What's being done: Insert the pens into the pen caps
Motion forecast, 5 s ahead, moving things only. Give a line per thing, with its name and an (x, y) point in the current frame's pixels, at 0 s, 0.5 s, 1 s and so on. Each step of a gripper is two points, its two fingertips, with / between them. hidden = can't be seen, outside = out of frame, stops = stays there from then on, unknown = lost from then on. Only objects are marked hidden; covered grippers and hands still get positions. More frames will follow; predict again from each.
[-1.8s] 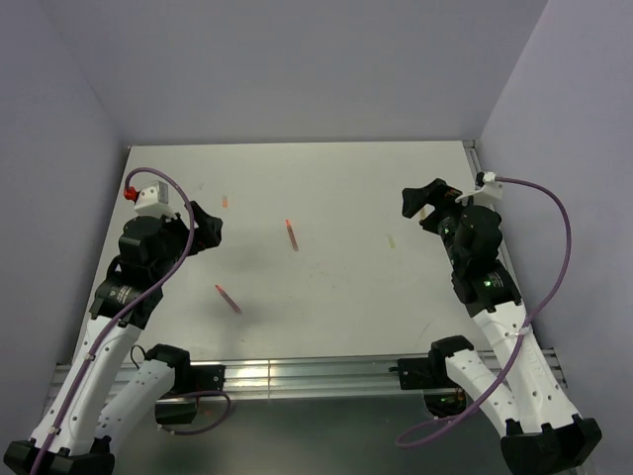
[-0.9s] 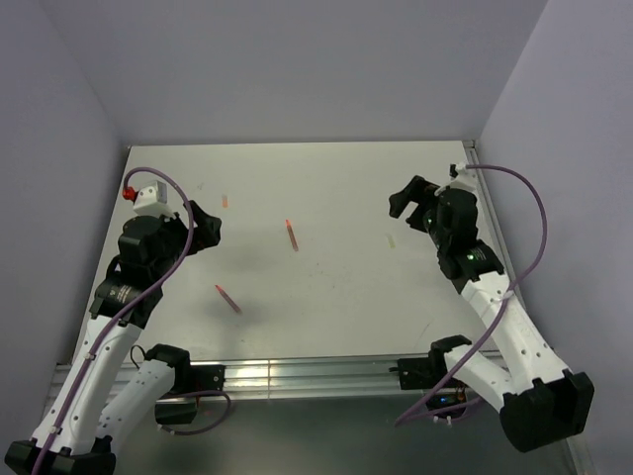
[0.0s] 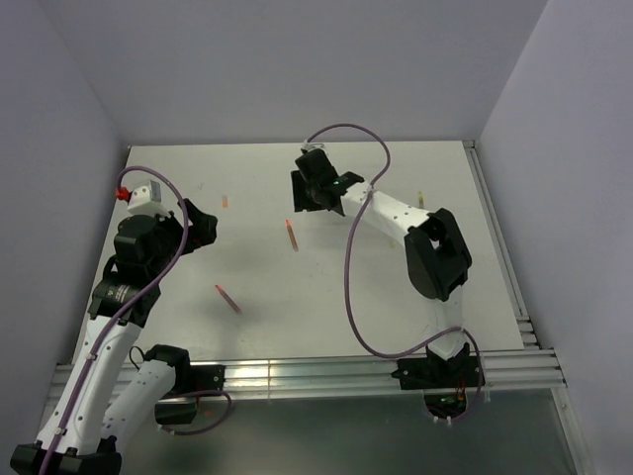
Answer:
orange highlighter pen: (292, 236) (292, 236) (292, 236) (292, 236) (293, 235) (293, 234) (293, 234) (297, 232) (294, 225) (286, 223) (271, 227)
robot's left gripper: (180, 228)/(214, 217) (180, 228)/(213, 217) (181, 228)/(213, 217) (180, 228)/(213, 217) (180, 228)/(213, 217) (181, 228)/(213, 217) (182, 228)/(214, 217) (182, 228)/(214, 217) (195, 226)/(222, 213) (231, 220)/(248, 210) (252, 216)/(263, 211)
robot's right gripper: (298, 205)/(316, 203) (289, 217)/(303, 214) (288, 226)/(300, 223) (286, 228)/(297, 224) (289, 232)/(294, 230) (289, 229)/(289, 229) (289, 234)/(294, 232) (297, 242)/(303, 240) (305, 246)/(305, 246) (285, 228)/(285, 228) (272, 236)/(272, 236)

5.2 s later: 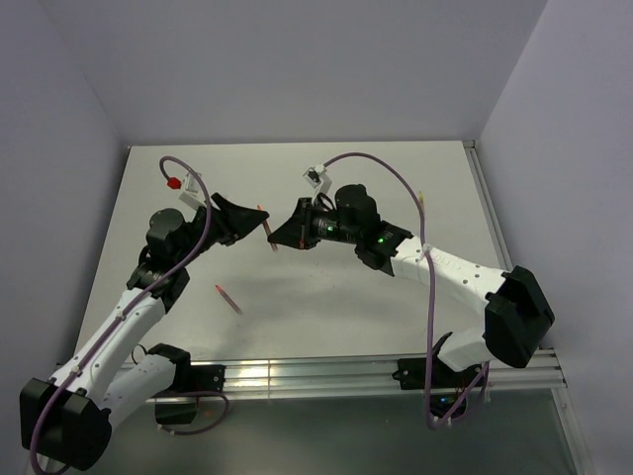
orange highlighter pen: (267, 228) (265, 229) (266, 230) (267, 231) (276, 228) (296, 220) (327, 223) (334, 230) (335, 230) stops
robot's left gripper: (257, 217)/(266, 213) (263, 215)/(264, 214) (264, 215)/(265, 215) (265, 217)/(266, 217) (265, 217)/(266, 216) (247, 208)/(256, 203) (205, 180)/(220, 170) (209, 190)/(225, 186) (213, 194)/(227, 192) (216, 197)/(229, 196) (220, 198)/(227, 197)
robot's right gripper: (269, 238)/(269, 238) (268, 239)/(268, 239) (262, 238)/(265, 237) (260, 242)/(264, 241) (261, 241)/(262, 241) (285, 232)/(287, 231) (320, 230)/(321, 230) (327, 238)/(328, 238) stops

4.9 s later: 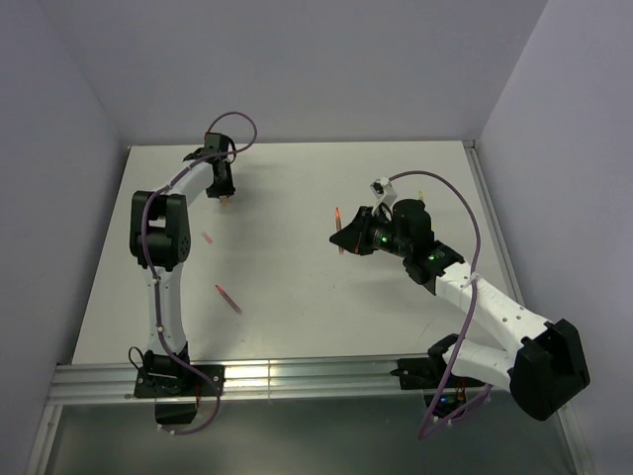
orange highlighter pen: (339, 231) (339, 231) (331, 231) (311, 233) (291, 235) (285, 233) (283, 231) (283, 227) stops
translucent orange pen cap: (225, 201) (225, 202) (235, 200) (254, 199) (272, 197) (276, 197) (276, 198) (278, 200) stops
robot's left gripper: (219, 197)/(227, 196) (222, 199)/(226, 199) (240, 190)/(241, 190) (273, 166)/(273, 166) (274, 185)/(274, 185) (275, 188)/(275, 188) (275, 188)/(275, 188) (277, 189)/(278, 189) (281, 191)/(281, 192) (282, 190)/(282, 190) (278, 195)/(278, 196)
robot's right gripper: (332, 237)/(333, 237) (332, 238)/(333, 238) (330, 240)/(331, 240) (300, 245)/(301, 244) (278, 247)/(279, 246) (276, 242)/(278, 241) (274, 242)/(275, 241) (274, 237)/(275, 236) stops

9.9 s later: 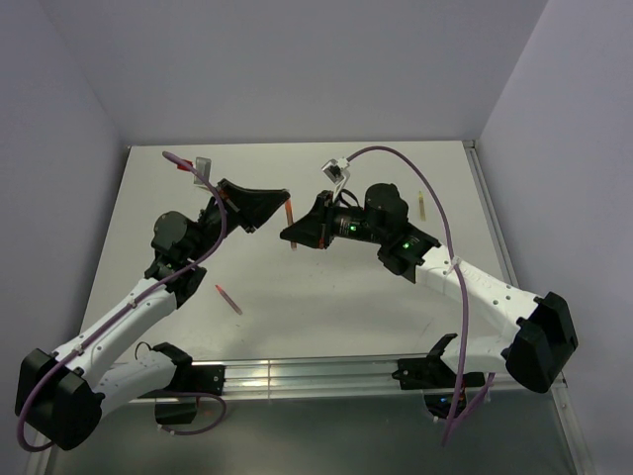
orange highlighter pen: (291, 226) (295, 232) (297, 238) (295, 239) (293, 239) (291, 239) (290, 240) (288, 246) stops
translucent orange pen cap: (288, 202) (292, 208) (296, 214) (294, 215) (292, 216) (290, 217) (288, 217) (285, 223) stops
robot's left gripper: (288, 194)/(288, 194) (290, 194)/(290, 194) (296, 206)/(296, 206) (294, 207)/(294, 207) (291, 207)/(292, 207) (288, 206)/(289, 206) (287, 207)/(288, 207) (285, 212)/(285, 212) stops
robot's right gripper: (282, 230)/(283, 230) (282, 229)/(284, 227) (284, 219)/(287, 217) (283, 220)/(288, 216) (280, 225)/(285, 221) (280, 238)/(285, 234) (281, 242)/(284, 240) (282, 245)/(283, 244) stops

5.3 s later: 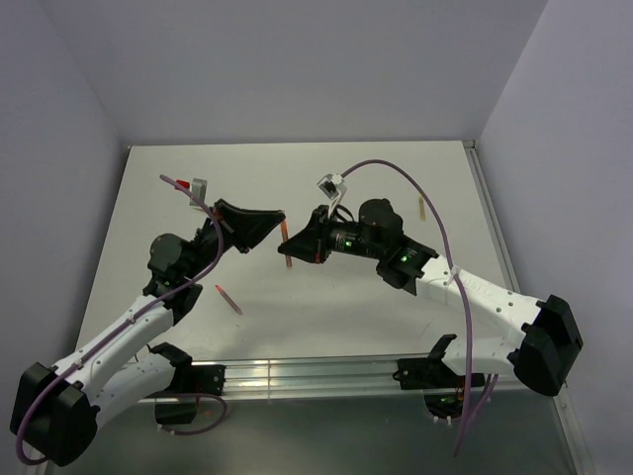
orange highlighter pen: (286, 243) (287, 240) (288, 237) (289, 234) (290, 231) (295, 226) (302, 213) (299, 204) (307, 217) (322, 230) (332, 232)
translucent orange pen cap: (283, 222) (284, 219) (285, 215) (286, 212) (287, 209) (292, 203) (299, 191) (296, 185) (306, 201) (318, 216) hidden
robot's left gripper: (283, 215)/(283, 215) (284, 211)/(285, 211) (286, 207)/(286, 207) (287, 206)/(287, 206) (288, 201)/(288, 201) (289, 195)/(289, 195) (303, 177)/(304, 177) (295, 173)/(295, 173) (276, 195)/(291, 191) (246, 204)/(264, 196) (200, 242)/(211, 231)
robot's right gripper: (280, 244)/(281, 243) (281, 240)/(282, 239) (281, 236)/(283, 235) (282, 234)/(283, 233) (283, 231)/(284, 230) (285, 226)/(286, 225) (296, 190)/(315, 188) (315, 185)/(338, 184) (329, 189)/(353, 189) (330, 200)/(355, 201) (322, 222)/(345, 220)

